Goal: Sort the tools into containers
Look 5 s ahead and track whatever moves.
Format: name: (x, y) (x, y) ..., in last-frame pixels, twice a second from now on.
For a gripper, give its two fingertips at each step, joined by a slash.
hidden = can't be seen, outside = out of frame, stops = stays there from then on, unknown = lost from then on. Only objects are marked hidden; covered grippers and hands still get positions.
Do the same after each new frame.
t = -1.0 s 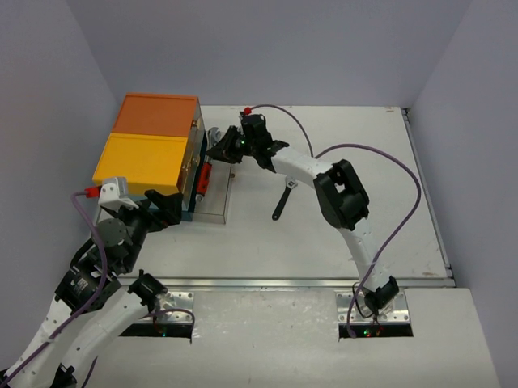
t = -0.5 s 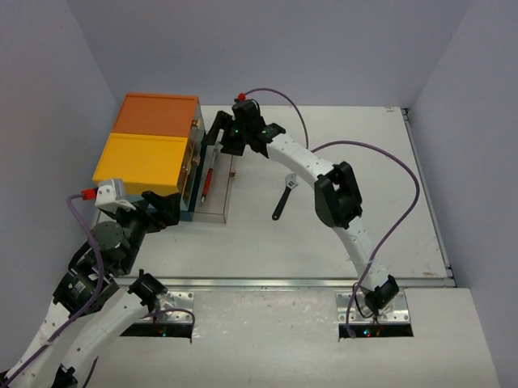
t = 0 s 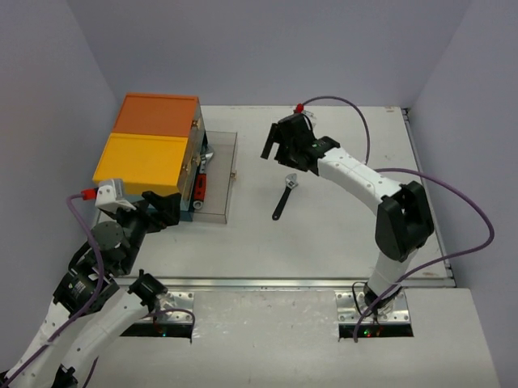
black-handled adjustable wrench: (285, 196) (285, 196) (287, 196) (287, 196) (287, 196) (287, 201) (269, 190) (213, 170) (215, 178) (222, 188) (198, 187)
clear drawer with brass knob: (214, 177) (214, 177) (214, 177) (214, 177) (214, 177) (214, 177) (214, 177) (214, 177) (214, 177) (214, 177) (193, 175)
robot's right gripper: (264, 153)/(289, 162) (284, 184)/(299, 190) (290, 187)/(296, 190) (288, 187)/(298, 192) (288, 190)/(296, 195) (291, 193)/(293, 194) (274, 186)/(276, 187) (211, 158)/(214, 159) (224, 169)/(236, 174) (249, 176)/(250, 176) (215, 167)/(215, 167)

